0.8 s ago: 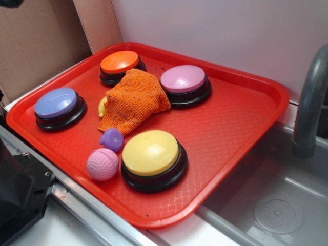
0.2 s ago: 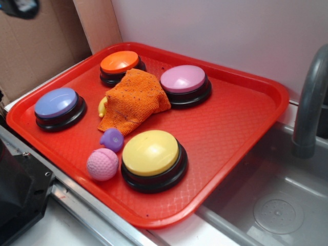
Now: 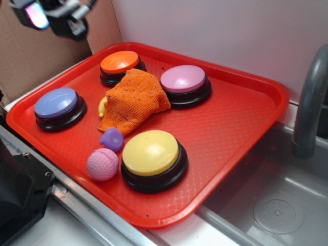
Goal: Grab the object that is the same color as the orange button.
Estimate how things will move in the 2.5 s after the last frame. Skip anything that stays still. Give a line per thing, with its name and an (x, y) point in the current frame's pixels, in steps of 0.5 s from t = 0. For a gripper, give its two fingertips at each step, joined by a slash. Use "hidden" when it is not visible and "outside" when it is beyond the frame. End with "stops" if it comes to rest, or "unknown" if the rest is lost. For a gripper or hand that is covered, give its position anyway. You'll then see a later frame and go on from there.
orange cloth: (134, 102) (134, 102) (133, 106) (130, 96) (126, 86) (123, 75)
yellow toy banana: (122, 101) (122, 101) (123, 99) (125, 97) (128, 94) (130, 91)
robot's right gripper: (48, 30)/(78, 37) (103, 72)/(136, 83) (123, 96)/(153, 111) (139, 104)/(157, 113) (140, 104)/(150, 108) (126, 68)/(136, 69)

